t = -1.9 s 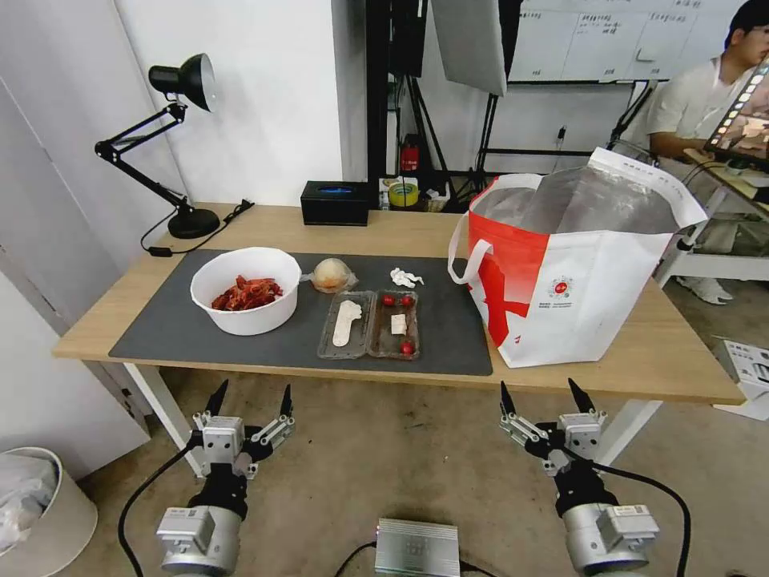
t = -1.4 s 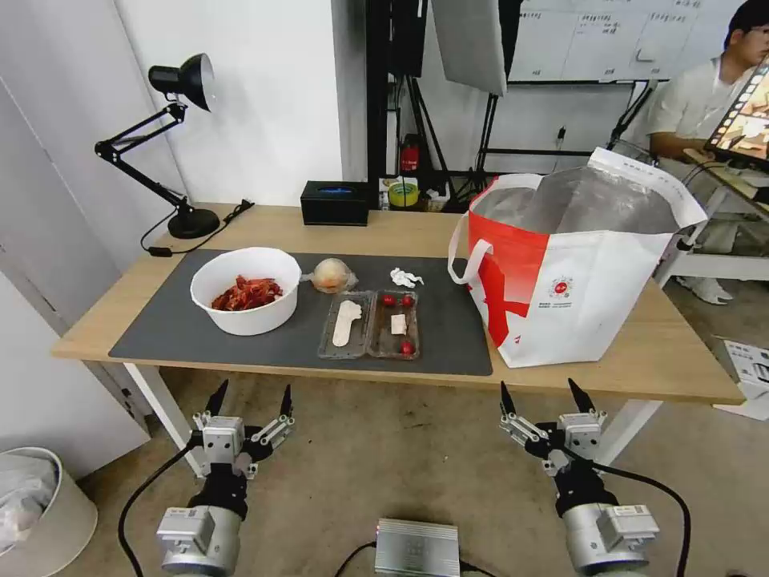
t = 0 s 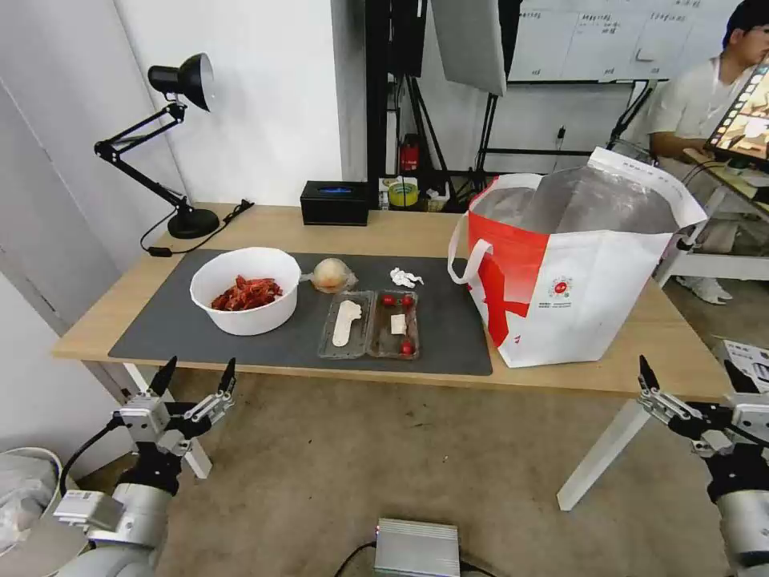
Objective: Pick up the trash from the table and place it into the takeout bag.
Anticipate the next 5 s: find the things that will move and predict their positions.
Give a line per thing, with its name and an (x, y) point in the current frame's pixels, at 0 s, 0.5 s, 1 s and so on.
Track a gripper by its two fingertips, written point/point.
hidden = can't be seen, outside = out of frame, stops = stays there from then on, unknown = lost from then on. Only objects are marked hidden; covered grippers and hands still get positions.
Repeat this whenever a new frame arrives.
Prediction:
clear plastic clamshell box with tomatoes: (369, 325) (369, 325) (369, 325) (369, 325) (369, 325) (369, 325) (369, 325) (370, 324) (373, 318) (387, 318) (392, 321)
robot's left gripper: (175, 361)/(236, 362) (240, 351)/(292, 351) (306, 352)/(343, 336) (345, 353)/(374, 325) (350, 360)/(376, 327) (355, 366)/(381, 333) (356, 362)/(382, 329) (346, 357)/(372, 326) (336, 335)/(363, 304) (359, 314)/(393, 292) (365, 307)/(401, 308)
robot's right gripper: (726, 366)/(643, 361) (723, 367)/(640, 362) (726, 366)/(642, 361) (732, 374)/(648, 367) (729, 377)/(645, 370) (731, 381)/(646, 373) (734, 383)/(649, 374) (733, 383)/(650, 375) (729, 382)/(646, 374) (724, 385)/(642, 376) (709, 384)/(629, 375)

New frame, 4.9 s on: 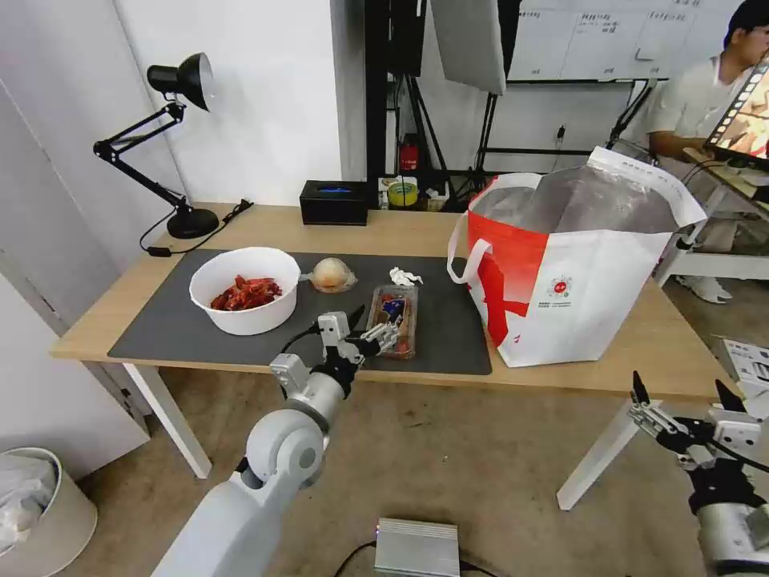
robot's left gripper: (363, 308)/(403, 305) (377, 313)/(394, 320) (384, 324)/(384, 324) (384, 330)/(385, 330) (389, 337)/(389, 337) stops
robot's right gripper: (718, 385)/(637, 376) (652, 383)/(581, 376) (583, 378)/(528, 368) (526, 356)/(482, 343) (482, 336)/(448, 320) (445, 322)/(415, 302) (430, 324)/(401, 304) (420, 325)/(390, 303) (410, 326)/(387, 309) (403, 321)/(396, 316) (401, 323)/(401, 323)

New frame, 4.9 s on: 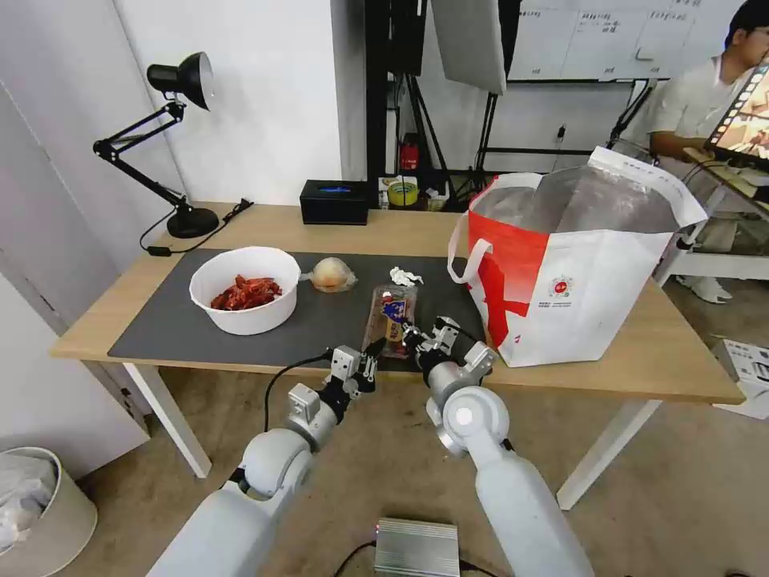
clear plastic clamshell box with tomatoes: (390, 321) (392, 309) (394, 298) (399, 277) (419, 220) (573, 149) (633, 143) (618, 183) (585, 195) (573, 204) hidden
robot's left gripper: (385, 340)/(385, 340) (366, 325)/(384, 332) (303, 313)/(346, 323) (247, 326)/(295, 332) (216, 330)/(268, 336) (211, 336)/(265, 341) (213, 334)/(267, 340) (199, 332)/(255, 337) (177, 330)/(235, 333) stops
robot's right gripper: (401, 322)/(401, 322) (402, 322)/(401, 322) (404, 307)/(403, 307) (411, 272)/(411, 272) (437, 213)/(437, 213) (598, 142)/(598, 142) (657, 137)/(657, 137) (646, 162)/(646, 162) (598, 181)/(598, 181) (595, 198)/(588, 178) (601, 161)/(586, 113)

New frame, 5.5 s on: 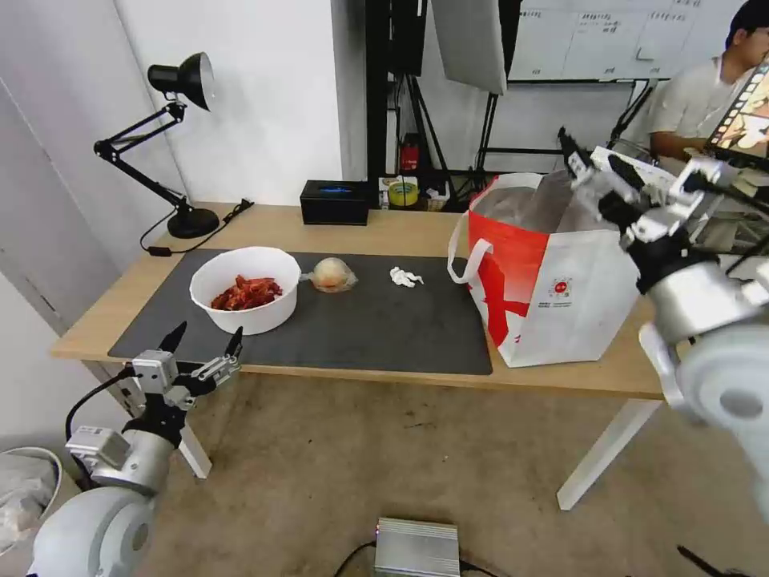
robot's left gripper: (182, 326)/(241, 329) (180, 337)/(238, 339) (184, 348)/(240, 351) (188, 364)/(243, 368) stops
robot's right gripper: (609, 158)/(564, 140) (610, 226)/(551, 223) (607, 302)/(540, 304) (573, 351)/(512, 349) (549, 369)/(489, 369) (542, 371)/(483, 372) (504, 342)/(448, 347) (474, 309)/(423, 316) (435, 272)/(387, 278) (415, 235)/(369, 242) (420, 244)/(378, 247)

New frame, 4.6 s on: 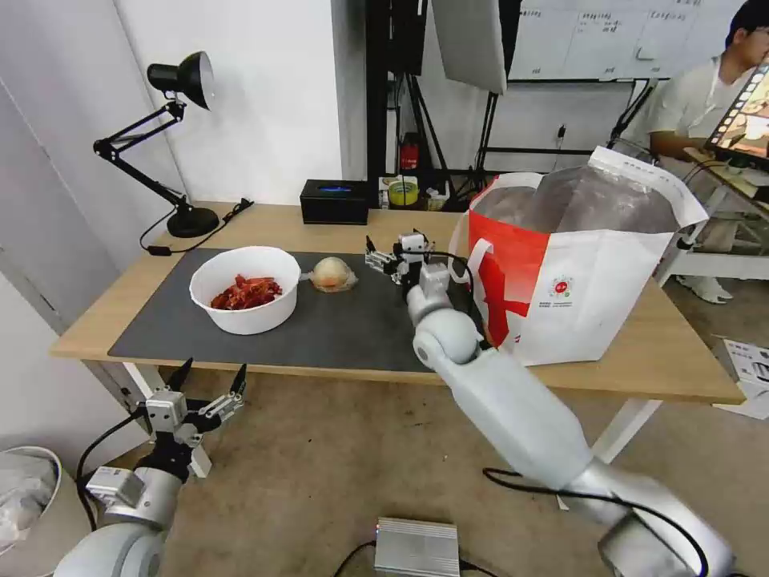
crumpled white tissue: hidden hidden hidden hidden hidden hidden hidden (377, 242) (367, 247) (409, 271) (475, 269)
robot's left gripper: (189, 362)/(245, 367) (190, 365)/(246, 369) (190, 366)/(245, 369) (191, 369)/(246, 372) (193, 371)/(247, 374) (197, 372)/(252, 374) (200, 372)/(254, 375) (193, 369)/(248, 372) (189, 365)/(244, 369) (202, 365)/(257, 371) (214, 364)/(268, 371)
robot's right gripper: (414, 231)/(368, 239) (421, 247)/(378, 249) (416, 258)/(375, 262) (418, 267)/(378, 271) (417, 275)/(386, 278) (408, 278)/(398, 279) (403, 272)/(403, 272) (384, 249)/(384, 249) (360, 248)/(360, 248) (404, 282)/(404, 283) (470, 283)/(470, 283)

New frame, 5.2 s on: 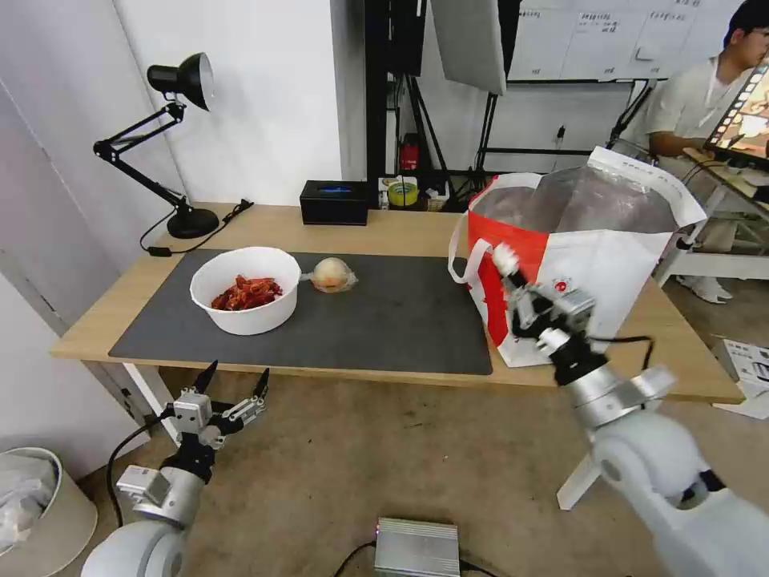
crumpled white tissue: (505, 260) (621, 145) (620, 143) (597, 170) hidden hidden hidden hidden hidden hidden hidden
robot's right gripper: (494, 264)/(494, 264) (602, 159)/(601, 159) (618, 150)/(618, 150) (592, 187)/(591, 187) (599, 201)/(576, 198) (617, 172)/(565, 165) (597, 140)/(536, 152) (609, 174)/(539, 198) (635, 276)/(566, 284) (597, 324)/(535, 329) (562, 360)/(503, 364)

